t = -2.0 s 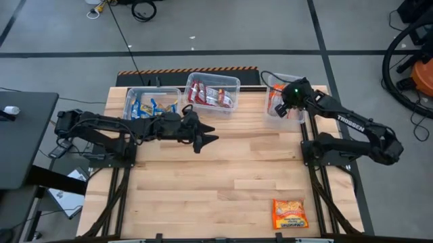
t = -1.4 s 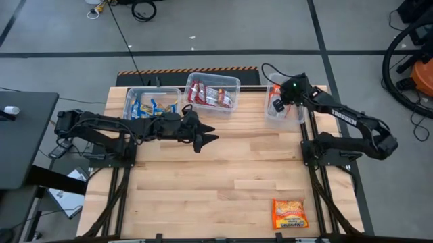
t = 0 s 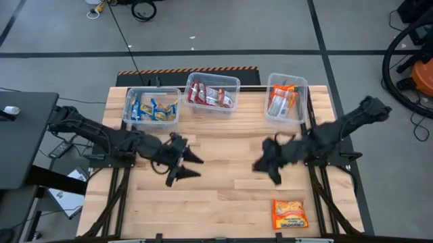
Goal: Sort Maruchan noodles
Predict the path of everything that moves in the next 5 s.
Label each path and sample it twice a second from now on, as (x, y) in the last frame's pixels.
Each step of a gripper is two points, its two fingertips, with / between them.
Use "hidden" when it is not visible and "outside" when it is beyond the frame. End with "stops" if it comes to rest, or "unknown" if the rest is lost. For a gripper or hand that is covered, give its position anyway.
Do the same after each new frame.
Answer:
orange Maruchan noodle packet: (290, 214) (290, 214) (290, 214) (290, 214) (292, 214) (289, 189) (284, 158) (279, 128) (280, 118) (281, 108) (281, 101)
robot's left gripper: (204, 163)/(201, 174) (193, 184)/(189, 198) (193, 178)/(191, 191) (194, 173)/(193, 186) (194, 173)/(194, 185) (194, 173)/(193, 185) (187, 167)/(184, 180) (187, 152)/(186, 165) (194, 117)/(195, 129) (193, 104)/(195, 114) (191, 96)/(194, 104)
robot's right gripper: (252, 170)/(252, 165) (251, 229)/(249, 224) (271, 228)/(267, 224) (279, 219)/(272, 214) (285, 217)/(279, 212) (281, 216)/(279, 215) (274, 205)/(274, 205) (282, 124)/(282, 124) (299, 97)/(300, 97) (287, 107)/(287, 107) (281, 111)/(282, 111)

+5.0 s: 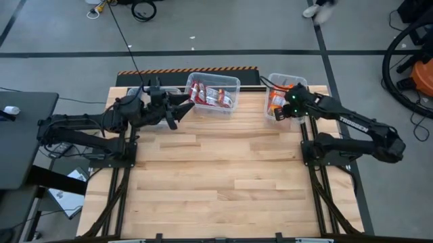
orange Maruchan noodle packet: (281, 101) (282, 107) stops
robot's left gripper: (191, 96)/(194, 104) (191, 104)/(193, 112) (180, 112)/(180, 115) (163, 126)/(163, 127) (159, 131)/(159, 131) (154, 130)/(154, 130) (150, 124)/(150, 125) (156, 140)/(156, 140) (168, 144)/(168, 144) stops
robot's right gripper: (281, 111)/(282, 111) (279, 102)/(283, 102) (270, 101)/(273, 99) (277, 136)/(275, 134) (271, 160)/(269, 158) (285, 131)/(284, 128) (298, 128)/(297, 125) (278, 139)/(277, 136) (273, 140)/(273, 137) stops

